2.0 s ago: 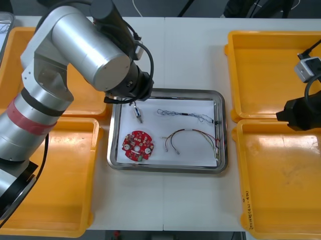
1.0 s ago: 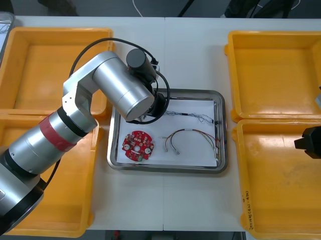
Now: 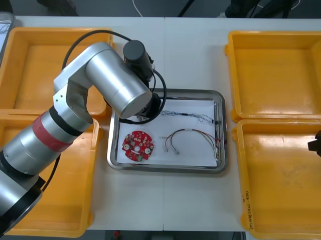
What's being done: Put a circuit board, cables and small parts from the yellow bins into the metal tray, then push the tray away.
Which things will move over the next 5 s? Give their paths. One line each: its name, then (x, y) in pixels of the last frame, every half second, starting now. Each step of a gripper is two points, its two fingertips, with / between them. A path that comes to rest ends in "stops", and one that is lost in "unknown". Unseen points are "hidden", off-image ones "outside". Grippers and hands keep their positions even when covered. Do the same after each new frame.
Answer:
robot's left gripper: (152, 110)/(136, 107) (123, 95)/(105, 94) (86, 79)/(68, 82) (64, 93)/(46, 93) (43, 110)/(24, 110) (29, 121)/(10, 122) (29, 125)/(10, 126) stops
robot's right gripper: (309, 147)/outside (310, 147)/outside (310, 147)/outside (293, 145)/(311, 141) (247, 136)/(260, 126) (209, 151)/(218, 135) (184, 162)/(188, 143) (175, 167)/(176, 149) (166, 177)/(166, 159) (166, 177)/(166, 160) (163, 180)/(162, 163)

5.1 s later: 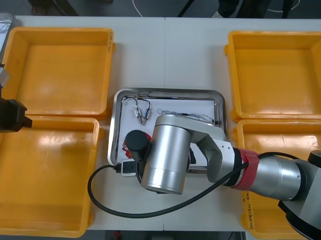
metal tray: (168, 130) (168, 130) (168, 130) (167, 130) (166, 122) (166, 113) (166, 100) (167, 87) (168, 77) (166, 69) (166, 63)
silver connector pair with black wires: (141, 110) (141, 110) (141, 110) (140, 111) (139, 105) (139, 97) (140, 85) (143, 73) (144, 63) (143, 56) (143, 49)
round red circuit board: (138, 146) (138, 146) (138, 146) (137, 146) (138, 139) (138, 130) (138, 116) (140, 102) (140, 91) (139, 84) (140, 77)
thin blue-grey wire bundle: (187, 116) (187, 116) (187, 116) (185, 115) (184, 108) (184, 99) (184, 87) (186, 75) (186, 66) (185, 59) (184, 52)
multicoloured cable harness: (191, 140) (191, 140) (191, 140) (190, 139) (189, 131) (189, 122) (188, 109) (189, 96) (190, 86) (188, 78) (187, 71)
robot's right gripper: (162, 181)/(162, 164) (163, 177)/(163, 161) (167, 178)/(167, 161) (167, 172)/(166, 167) (163, 168)/(162, 163) (169, 151)/(169, 146) (167, 139)/(167, 134) (169, 123)/(169, 119) (167, 111)/(167, 107) (166, 103)/(166, 99) (166, 95)/(166, 91)

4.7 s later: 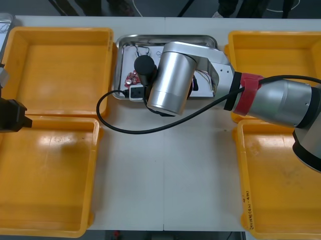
metal tray: (166, 67) (166, 59) (167, 54) (168, 52) stops
silver connector pair with black wires: (142, 54) (143, 46) (145, 41) (146, 39) stops
round red circuit board: (139, 82) (140, 73) (141, 68) (142, 66) stops
thin blue-grey wire bundle: (184, 56) (185, 50) (185, 45) (186, 43) stops
multicoloured cable harness: (187, 75) (187, 68) (188, 62) (189, 60) stops
robot's right gripper: (166, 100)/(166, 96) (165, 91)/(166, 87) (166, 86)/(166, 82) (167, 83)/(167, 79) (168, 89)/(168, 74) (169, 95)/(170, 78) (183, 100)/(188, 82) (191, 95)/(203, 82) (239, 98)/(255, 90) (278, 114)/(295, 110) (303, 129)/outside

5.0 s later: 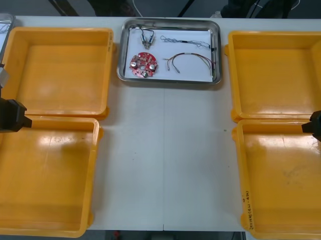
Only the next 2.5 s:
robot's right gripper: (303, 129)/outside (313, 137)/outside stops

